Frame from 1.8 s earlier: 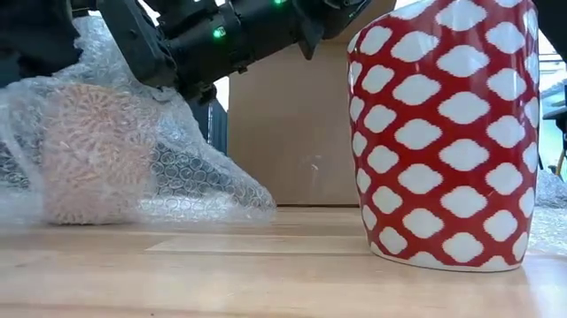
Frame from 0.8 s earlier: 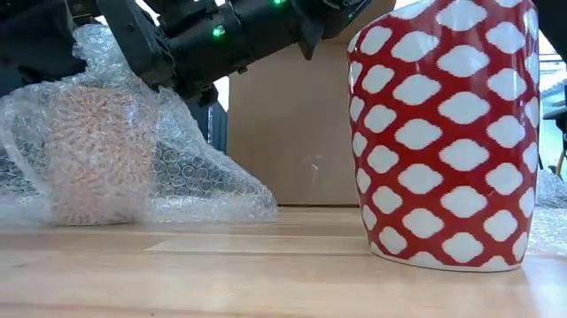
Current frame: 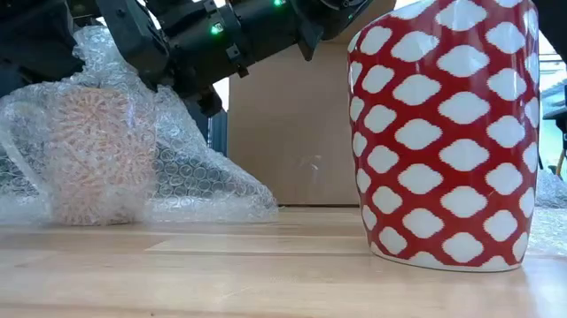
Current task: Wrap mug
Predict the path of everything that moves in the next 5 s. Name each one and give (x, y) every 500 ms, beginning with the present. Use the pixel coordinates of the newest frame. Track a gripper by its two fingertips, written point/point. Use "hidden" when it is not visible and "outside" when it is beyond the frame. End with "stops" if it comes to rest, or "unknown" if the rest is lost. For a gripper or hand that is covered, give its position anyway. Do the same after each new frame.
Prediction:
orange patterned mug: (96, 155) (96, 155) (96, 155) (96, 155) (96, 155) (96, 155) (96, 155) (98, 155) (104, 154) (109, 153) (115, 152)
left gripper: (89, 66)/(84, 70) (89, 64)/(84, 69) (89, 64)/(84, 69) (89, 64)/(84, 69) (89, 64)/(84, 69) (92, 64)/(87, 69) (99, 72)/(94, 76) (110, 47)/(115, 43) (114, 59)/(120, 56) (118, 72)/(125, 69) (117, 81)/(125, 78)
right gripper: (124, 85)/(144, 97) (140, 71)/(159, 83) (162, 63)/(171, 67) (181, 47)/(189, 52) (138, 9)/(148, 16) (82, 11)/(102, 20) (120, 68)/(137, 82) (120, 66)/(137, 82) (134, 69)/(150, 85) (148, 72)/(162, 87) (151, 67)/(163, 79)

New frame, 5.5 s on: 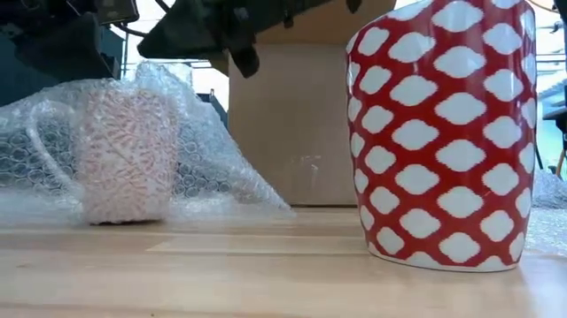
orange patterned mug: (120, 154) (118, 155) (117, 156) (118, 155) (121, 153) (110, 151) (100, 149) (101, 146) (113, 149) (104, 149) (103, 146)
bubble wrap sheet: (128, 156) (126, 157) (126, 158) (126, 156) (126, 152) (123, 148) (121, 144) (122, 142) (116, 140) (106, 142) (105, 138)
left gripper: (110, 85)/(117, 82) (120, 81)/(127, 78) (122, 83)/(132, 78) (116, 89)/(132, 82) (120, 87)/(138, 81) (115, 78)/(153, 75) (109, 69)/(165, 71) (106, 61)/(166, 66) (117, 52)/(154, 49) (113, 59)/(136, 49) (99, 57)/(116, 43)
right gripper: (138, 49)/(147, 56) (147, 67)/(159, 78) (152, 78)/(167, 91) (151, 77)/(166, 91) (150, 76)/(166, 90) (167, 70)/(183, 82) (182, 67)/(198, 79) (181, 70)/(199, 84) (169, 42)/(181, 61) (167, 64)/(181, 99) (170, 68)/(185, 106)

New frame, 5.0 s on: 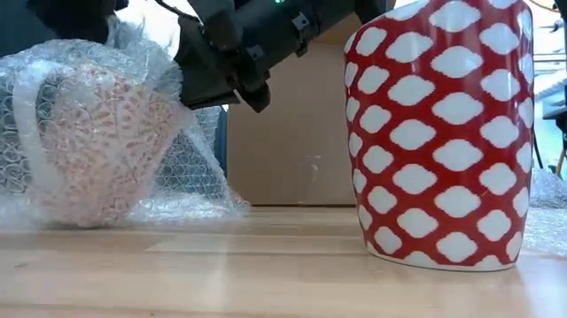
orange patterned mug: (103, 146) (103, 146) (104, 147) (95, 147) (78, 147) stops
left gripper: (99, 57)/(116, 43) (116, 40)/(137, 34) (123, 54)/(142, 51) (114, 64)/(132, 60) (100, 56)/(118, 54) (96, 55)/(113, 53) (96, 57)/(113, 55) (94, 58)/(114, 54) (91, 56)/(119, 50) (105, 50)/(124, 42) (99, 62)/(123, 56)
right gripper: (170, 68)/(185, 106) (171, 68)/(186, 107) (172, 68)/(187, 107) (152, 52)/(165, 82) (118, 26)/(129, 39) (119, 46)/(138, 78) (122, 50)/(143, 84) stops

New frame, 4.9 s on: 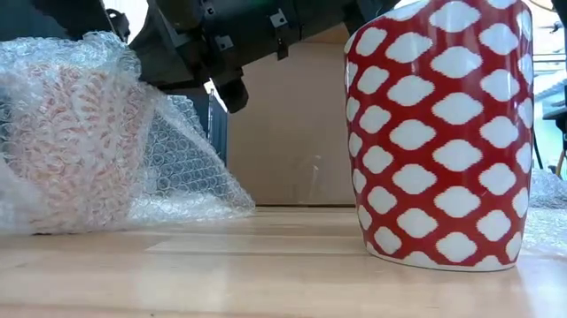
orange patterned mug: (74, 148) (73, 148) (72, 148) (70, 147) (67, 146) (65, 146) (62, 148) stops
bubble wrap sheet: (101, 141) (100, 141) (100, 141) (99, 141) (95, 140) (93, 139) (93, 145) stops
left gripper: (101, 62)/(124, 56) (93, 62)/(118, 57) (86, 63)/(111, 58) (82, 63)/(107, 57) (92, 58)/(112, 52) (79, 57)/(108, 51) (62, 79)/(109, 63) (61, 90)/(112, 69) (63, 91)/(112, 69) (54, 80)/(106, 64) (87, 64)/(124, 52)
right gripper: (123, 50)/(144, 84) (123, 52)/(142, 84) (122, 53)/(141, 83) (122, 55)/(141, 84) (127, 55)/(146, 87) (130, 55)/(149, 89) (126, 54)/(140, 78) (147, 83)/(161, 102) (141, 76)/(159, 99) (124, 59)/(144, 87) (122, 58)/(142, 88)

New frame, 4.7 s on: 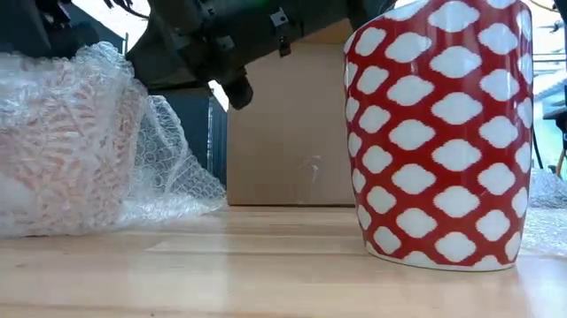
left gripper: (48, 72)/(102, 61) (113, 58)/(138, 47) (95, 72)/(127, 67) (89, 73)/(125, 65) (83, 75)/(123, 63) (76, 74)/(120, 59) (56, 80)/(101, 65) (83, 95)/(116, 81) (106, 95)/(125, 85) (96, 60)/(124, 47) (84, 67)/(115, 52)
right gripper: (122, 58)/(142, 88) (122, 58)/(142, 88) (122, 58)/(142, 88) (115, 57)/(136, 87) (108, 56)/(130, 86) (104, 55)/(127, 85) (105, 55)/(128, 85) (105, 55)/(128, 85) (105, 55)/(128, 85) (107, 55)/(129, 85) (114, 55)/(136, 87)

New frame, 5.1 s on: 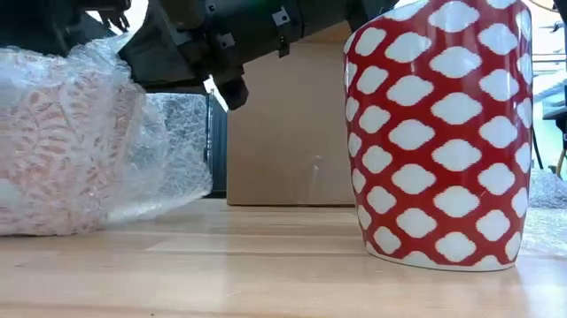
orange patterned mug: (53, 148) (44, 142) (44, 147) (43, 148) (43, 148) (42, 149) stops
left gripper: (81, 71)/(112, 56) (72, 61)/(104, 50) (79, 62)/(111, 53) (74, 56)/(105, 48) (59, 46)/(85, 38) (50, 13)/(71, 7) (55, 13)/(72, 8) (58, 19)/(76, 13) (59, 26)/(82, 25) (62, 33)/(87, 33) (68, 37)/(92, 28)
right gripper: (116, 55)/(137, 87) (117, 11)/(127, 26) (112, 61)/(132, 84) (111, 64)/(133, 90) (109, 65)/(132, 90) (107, 66)/(131, 89) (103, 59)/(125, 79) (97, 29)/(108, 44) (89, 35)/(105, 60) (83, 40)/(104, 72) (83, 40)/(104, 72)

